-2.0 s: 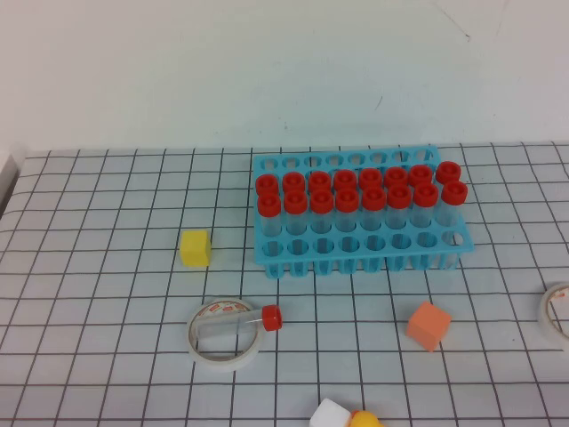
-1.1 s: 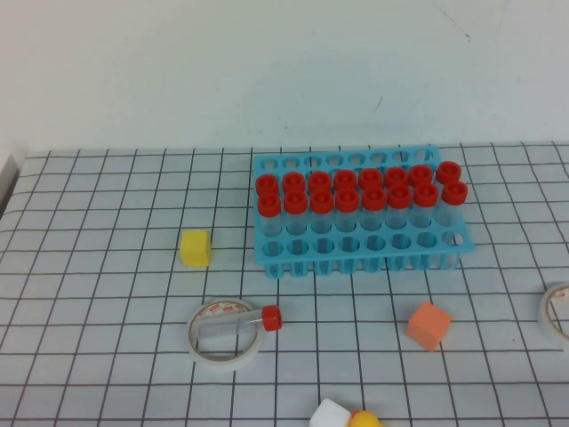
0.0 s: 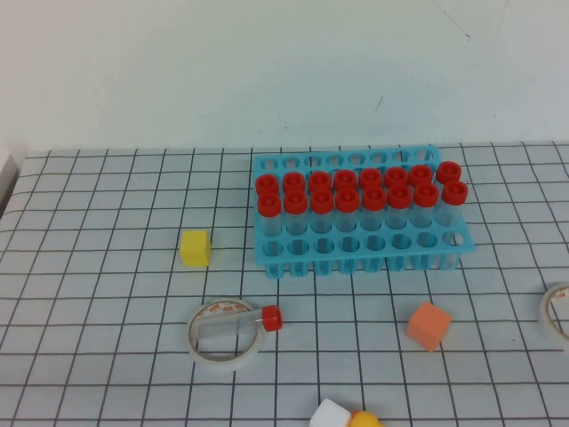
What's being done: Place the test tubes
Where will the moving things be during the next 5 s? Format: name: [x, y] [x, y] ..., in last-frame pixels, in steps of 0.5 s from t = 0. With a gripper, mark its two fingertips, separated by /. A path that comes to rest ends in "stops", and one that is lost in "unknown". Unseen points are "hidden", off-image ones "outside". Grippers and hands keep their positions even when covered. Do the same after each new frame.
right gripper: outside outside [477, 217]/[473, 233] [413, 238]/[409, 258] [333, 264]/[329, 290] [253, 290]/[249, 321] [259, 288]/[253, 317] [252, 292]/[247, 320] [249, 293]/[247, 321] [246, 294]/[247, 321] [243, 294]/[244, 319]

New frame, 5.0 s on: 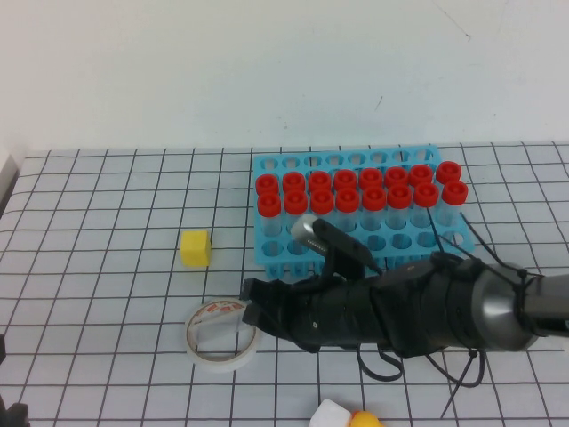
clear test tube with red cap: [236, 321] [231, 292] [250, 250] [282, 319] [315, 389] [321, 401] [293, 361] [287, 355] [291, 352] [294, 350] [295, 336]
left gripper: outside outside outside outside [196, 389]/[202, 401] [212, 349]/[226, 386] [244, 291]/[267, 362] [279, 297]/[300, 364] [281, 304]/[303, 367] [286, 310]/[309, 368] [295, 310]/[313, 350]
right gripper: [243, 294]/[244, 319] [241, 273]/[244, 292] [276, 226]/[259, 245] [303, 286]/[291, 320] [330, 345]/[322, 396] [327, 359]/[326, 405] [295, 313]/[299, 367] [286, 306]/[292, 358] [291, 303]/[298, 355] [295, 299]/[302, 353] [297, 287]/[303, 341]

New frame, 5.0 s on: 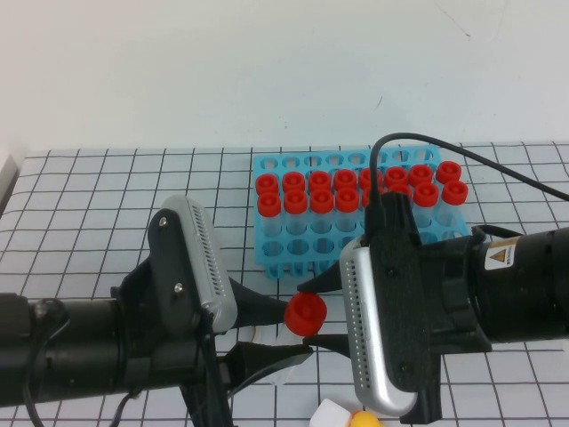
clear test tube with red cap: [295, 336] [294, 336] [292, 332] [291, 328] [296, 280] [353, 253] [380, 181] [342, 163] [319, 157] [304, 163] [279, 176]
left gripper: [295, 310]/[313, 350] [293, 310]/[311, 348] [291, 309]/[308, 345] [288, 309]/[305, 342] [292, 264]/[313, 294] [347, 235]/[367, 266] [377, 166]/[395, 188] [339, 152]/[357, 169] [315, 145]/[334, 159] [299, 153]/[318, 164] [270, 171]/[292, 179]
right gripper: [297, 287]/[303, 341] [297, 286]/[302, 339] [296, 282]/[300, 336] [294, 279]/[298, 333] [316, 214]/[314, 318] [485, 334]/[485, 352] outside outside outside outside outside

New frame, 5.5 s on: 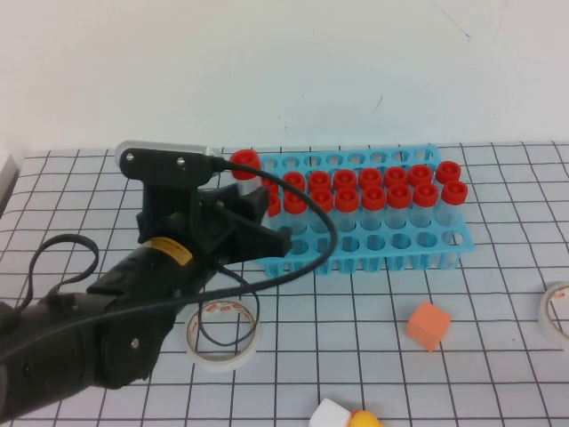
clear test tube with red cap: [253, 189] [246, 198] [259, 213] [266, 218] [264, 215] [268, 218] [270, 225] [272, 233] [273, 241] stops
left gripper: [240, 189]/[265, 193] [234, 195]/[258, 196] [248, 211]/[270, 213] [256, 215]/[276, 216] [253, 212]/[274, 212] [258, 215]/[280, 216] [256, 209]/[281, 210] [251, 200]/[280, 200] [246, 190]/[279, 191] [111, 91]/[153, 88] outside

